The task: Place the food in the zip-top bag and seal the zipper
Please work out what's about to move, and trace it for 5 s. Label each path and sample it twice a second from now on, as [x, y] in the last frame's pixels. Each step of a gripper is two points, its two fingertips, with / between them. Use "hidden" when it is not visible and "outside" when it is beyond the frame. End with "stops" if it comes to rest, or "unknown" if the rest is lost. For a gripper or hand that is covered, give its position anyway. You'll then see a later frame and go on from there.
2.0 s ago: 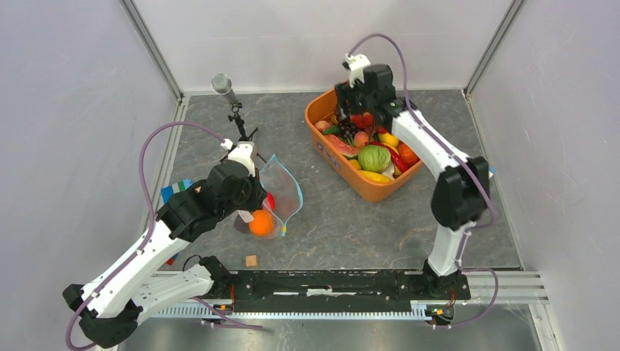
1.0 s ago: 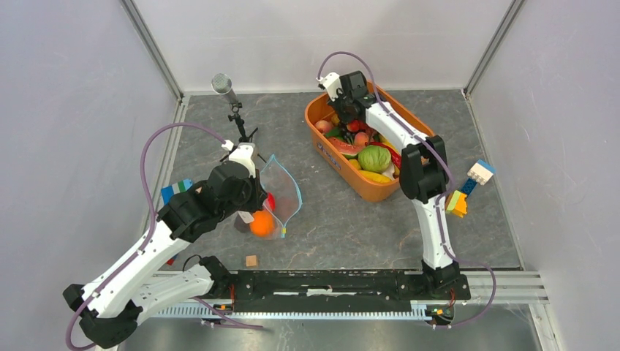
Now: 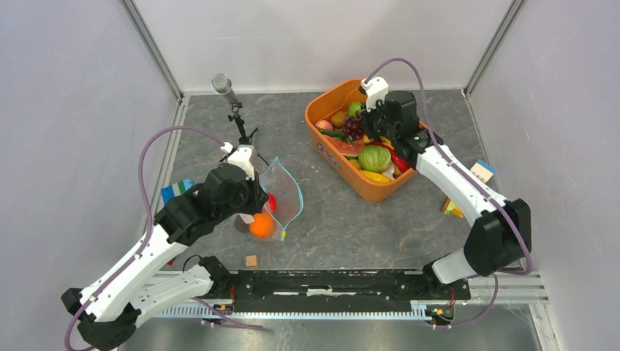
clear zip-top bag: [272, 202] [273, 203] [274, 203] [278, 207] [283, 210] [287, 214] [277, 213] [272, 214] [271, 215] [270, 216] [274, 197]
dark purple grapes: [354, 127] [338, 144] [322, 160] [314, 173] [307, 184] [301, 196] [289, 197] [285, 195] [285, 197] [287, 201] [283, 194]
round orange fruit: [262, 225] [262, 225] [263, 226] [269, 227] [276, 229] [283, 231] [276, 233] [274, 232] [271, 233] [268, 234] [276, 222]
robot's left gripper: [267, 196]/[267, 196] [268, 197]/[268, 197] [270, 197]/[270, 197] [271, 197]/[271, 197] [280, 198]/[280, 198] [283, 197]/[283, 197] [272, 192]/[272, 192] [272, 194]/[272, 194] [273, 195]/[273, 195] [273, 195]/[273, 195] [261, 191]/[261, 191]
robot's right gripper: [361, 120]/[361, 120] [361, 113]/[361, 113] [334, 143]/[334, 143] [301, 178]/[301, 178] [293, 180]/[293, 179] [280, 192]/[290, 179] [298, 186]/[311, 165] [302, 201]/[317, 191] [302, 193]/[318, 186] [304, 198]/[310, 195] [299, 184]/[299, 184]

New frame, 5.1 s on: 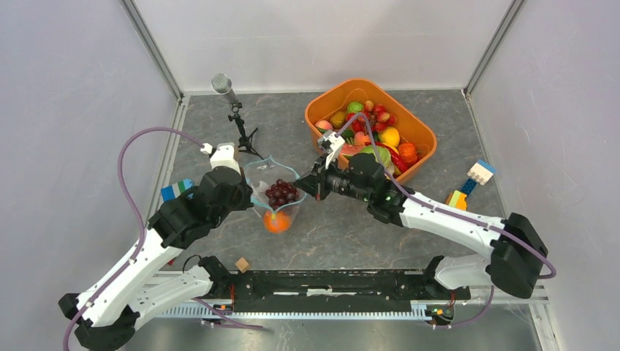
clear zip-top bag: [275, 194] [279, 189] [272, 188] [259, 189] [256, 200] [256, 206] [261, 207] [265, 208] stops
orange plastic bin: [370, 140] [370, 140] [370, 140] [370, 140] [370, 140] [370, 140] [365, 146] [351, 162] [343, 171] stops
dark purple grapes: [282, 193] [274, 188] [261, 185] [246, 186] [245, 196] [246, 203] [252, 205] [255, 204] stops
white garlic bulb: [388, 170] hidden hidden hidden hidden hidden hidden [378, 200] stops
yellow lemon: [389, 138] [389, 138] [389, 138] [389, 138] [389, 138] [389, 138] [385, 141] [369, 153] [360, 160] stops
round orange fruit: [277, 220] [286, 215] [273, 216] [253, 219] [254, 229] [258, 228] [264, 227] [267, 229] stops
green cabbage: [374, 158] [374, 158] [374, 158] [374, 158] [374, 158] [374, 158] hidden [357, 190] stops
robot's left gripper: [251, 189]/[251, 189] [252, 183]/[252, 183] [250, 186]/[250, 186] [248, 183]/[248, 183] [245, 178]/[245, 178] [249, 187]/[249, 187] [253, 188]/[253, 188] stops
robot's right gripper: [293, 183]/[293, 183] [283, 167]/[283, 167] [289, 178]/[289, 178] [281, 167]/[281, 167] [279, 176]/[284, 171] [322, 141]/[343, 130] [320, 174]/[337, 160] [322, 213]/[336, 192] [353, 163]/[377, 156] [369, 166]/[394, 164] [375, 168]/[397, 167]

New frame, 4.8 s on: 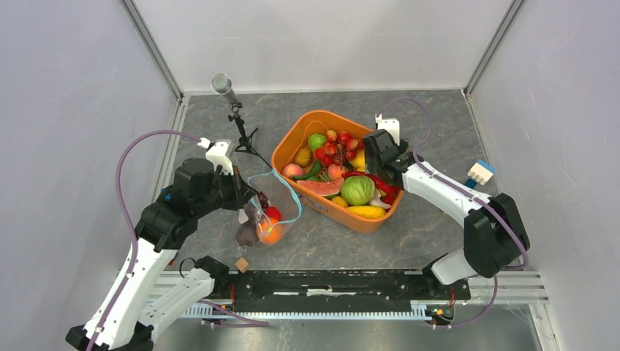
small orange pumpkin: hidden hidden hidden [340, 163] [295, 190] [282, 207] [283, 216] stops
robot's right gripper: [375, 165]/[398, 164] [377, 167]/[392, 166] [373, 152]/[389, 149] [333, 162]/[345, 155] [288, 194]/[295, 184] [272, 202]/[282, 188] [278, 194]/[291, 175] [349, 163]/[370, 155] [375, 177]/[392, 170] [369, 189]/[381, 182] [373, 172]/[380, 168]

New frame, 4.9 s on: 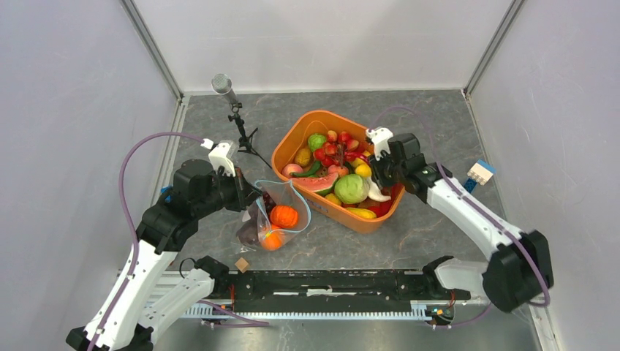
white garlic bulb: [377, 192] [366, 183] [360, 188] [363, 202] [364, 203] [366, 204] [365, 192] [363, 176] [320, 190] [280, 202] [269, 208]
robot's right gripper: [373, 178]/[380, 174] [360, 169]/[366, 165] [341, 166]/[346, 162] [315, 181]/[329, 169] [350, 170]/[373, 155] [364, 205]/[379, 189] [371, 200]/[373, 198] [373, 172]/[375, 171] [315, 185]/[316, 183] [278, 202]/[279, 199] [268, 210]/[278, 195]

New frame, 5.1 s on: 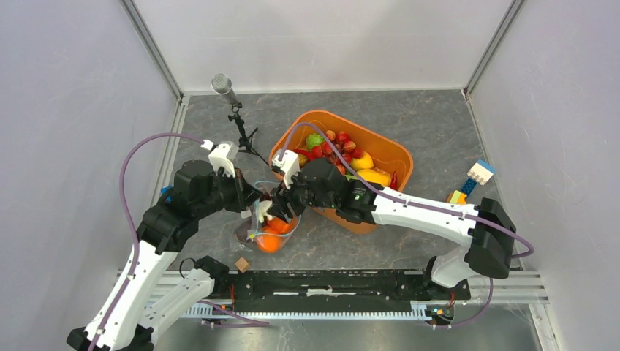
white garlic bulb: [267, 210] [283, 226] stops
robot's right gripper: [268, 211]/[278, 194] [273, 208]/[284, 188] [335, 161]/[352, 152] [364, 179]/[384, 169] [364, 181]/[380, 170] [370, 168]/[373, 166] [364, 168]/[383, 160] [353, 159]/[377, 159] [356, 158]/[372, 160] [368, 156]/[385, 156] [350, 161]/[365, 156]

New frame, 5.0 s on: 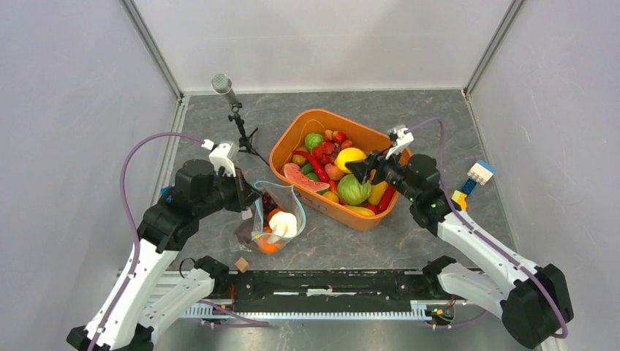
white garlic bulb: [283, 225] [282, 227] [280, 229] [278, 232] [272, 233] [268, 232] [267, 228] [266, 228] stops
yellow lemon: [351, 160] [319, 180] [292, 198] [264, 216] [257, 219] [253, 220] stops
robot's right gripper: [347, 163]/[361, 157] [299, 202]/[307, 186] [275, 211]/[284, 193] [263, 225]/[269, 205] [261, 225]/[268, 201] [263, 221]/[266, 209] [300, 164]/[313, 153] [292, 134]/[303, 129] [323, 149]/[341, 142] [312, 146]/[335, 140] [315, 140]/[330, 138]

